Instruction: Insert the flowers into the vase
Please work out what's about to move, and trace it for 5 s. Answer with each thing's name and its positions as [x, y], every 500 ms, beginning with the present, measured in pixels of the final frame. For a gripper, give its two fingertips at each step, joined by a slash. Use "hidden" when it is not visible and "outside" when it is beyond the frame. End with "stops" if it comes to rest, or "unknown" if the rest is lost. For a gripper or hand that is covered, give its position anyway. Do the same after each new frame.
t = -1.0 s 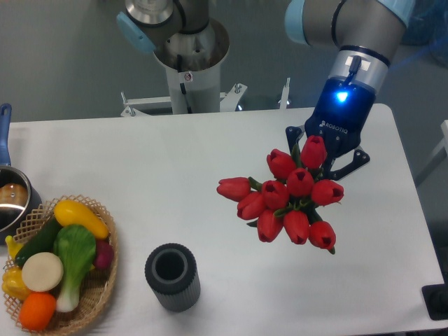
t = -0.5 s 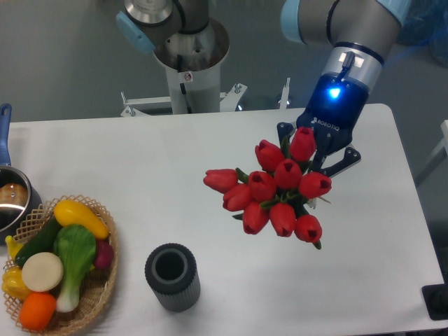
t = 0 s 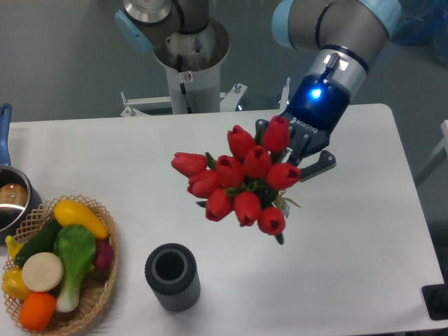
red tulip bouquet: [244, 180] [200, 178] [164, 166] [157, 185] [155, 209] [155, 224] [154, 239] [153, 249] [151, 254] [147, 253] [143, 256]
gripper: [269, 198]/[260, 192] [226, 203]/[218, 196] [185, 198]/[178, 189] [172, 220]/[166, 211] [167, 235]/[161, 226] [163, 246]/[158, 237] [164, 254]/[159, 245] [164, 261]/[159, 252] [162, 266]/[158, 257] [159, 265]/[154, 256] [161, 269]/[155, 257]

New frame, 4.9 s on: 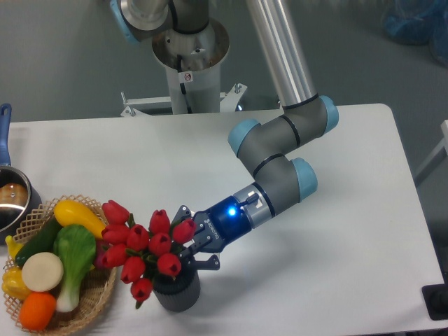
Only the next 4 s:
red tulip bouquet: [146, 253] [134, 265] [152, 256] [160, 252] stops
dark gray ribbed vase: [173, 277] [173, 277] [173, 285] [173, 289] stops
gripper: [161, 268]/[155, 257] [163, 271]/[154, 254] [169, 274]/[155, 248] [178, 276]/[160, 245] [190, 278]/[166, 238] [207, 275]/[181, 238] [286, 277]/[253, 246] [379, 231]/[336, 213] [420, 155]/[376, 143]

